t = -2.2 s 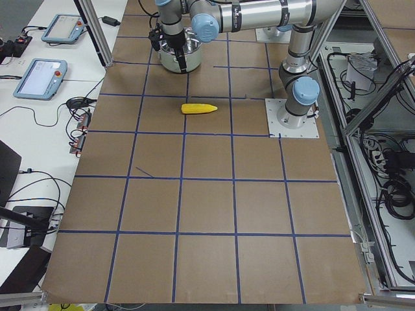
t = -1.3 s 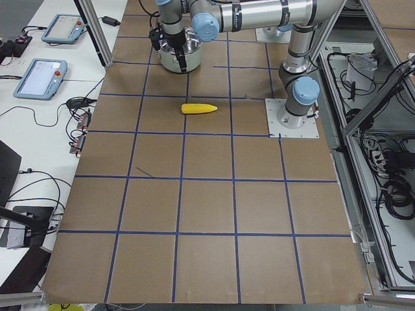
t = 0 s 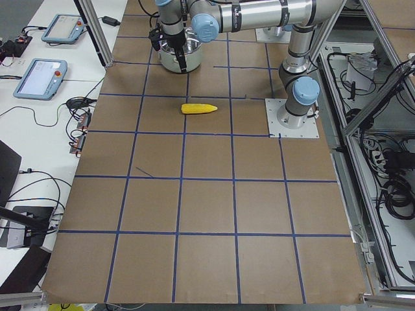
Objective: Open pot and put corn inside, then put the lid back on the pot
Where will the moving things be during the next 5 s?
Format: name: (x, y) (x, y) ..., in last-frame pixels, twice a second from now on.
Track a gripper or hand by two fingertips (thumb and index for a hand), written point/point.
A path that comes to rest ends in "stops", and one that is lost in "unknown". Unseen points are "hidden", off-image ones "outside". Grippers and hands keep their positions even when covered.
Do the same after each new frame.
robot's left gripper: (184, 73)/(180, 59) (185, 74)/(181, 60) (188, 87)/(185, 74) (194, 95)/(190, 82) (189, 102)/(186, 89) (186, 105)/(183, 92) (189, 107)/(187, 94) (191, 109)/(189, 96) (193, 110)/(190, 96) stops
robot's right gripper: (183, 27)/(180, 18) (186, 33)/(183, 24) (184, 34)/(181, 25) (182, 35)/(179, 26) (183, 37)/(178, 27) (179, 37)/(179, 28) (179, 41)/(179, 32) stops

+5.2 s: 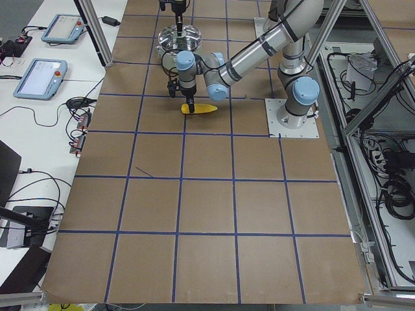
yellow corn cob: (198, 109) (198, 105) (197, 84) (195, 64) (190, 49) (183, 37) (180, 39) (181, 46) (182, 50) stops
robot's left gripper: (192, 113)/(190, 100) (189, 111)/(187, 102) (185, 103)/(184, 99) (185, 70)/(183, 66) (180, 41)/(178, 38) (174, 41)/(172, 37) (172, 41)/(170, 38) (174, 45)/(168, 32) (167, 54)/(164, 39) (176, 66)/(175, 51) (186, 66)/(183, 51)
robot's right gripper: (179, 37)/(178, 32) (180, 30)/(179, 25) (181, 23)/(180, 17) (183, 10)/(181, 5) (189, 2)/outside outside outside outside outside (186, 4)/outside (187, 7)/(185, 2)

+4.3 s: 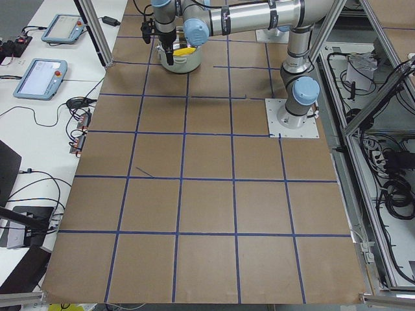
glass pot lid: hidden hidden hidden hidden (182, 31) (183, 35) (182, 39) (181, 41) stops
robot's left gripper: (172, 65)/(170, 50) (184, 66)/(181, 51) (188, 67)/(184, 53) (188, 66)/(184, 52) (189, 65)/(185, 51) stops
robot's right gripper: (185, 2)/outside (187, 6)/(185, 2) (187, 10)/(185, 5) (185, 20)/(183, 15) (182, 29)/(181, 24) (183, 34)/(182, 29) (183, 37)/(181, 32) (181, 39)/(180, 34) (177, 39)/(176, 34) stops

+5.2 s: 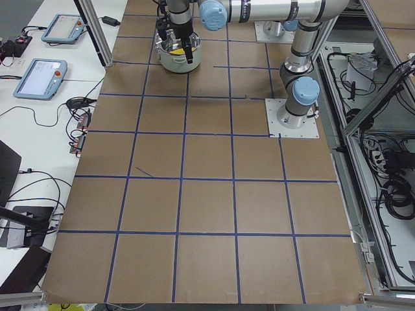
robot's right gripper: (177, 40)/(176, 35) (178, 40)/(176, 35) (179, 40)/(177, 35) (179, 40)/(177, 34) (176, 38)/(174, 31) (172, 28)/(171, 21) (174, 14)/(173, 6) (183, 3)/outside outside outside outside

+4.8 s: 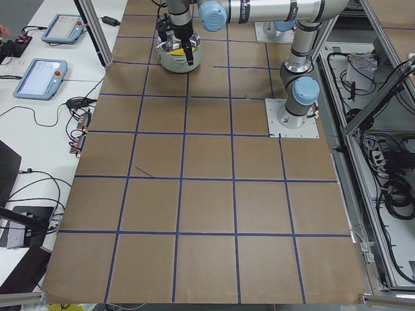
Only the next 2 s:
human hand: (6, 32)/(7, 36) (8, 35)/(7, 39) (10, 38)/(7, 43) stops

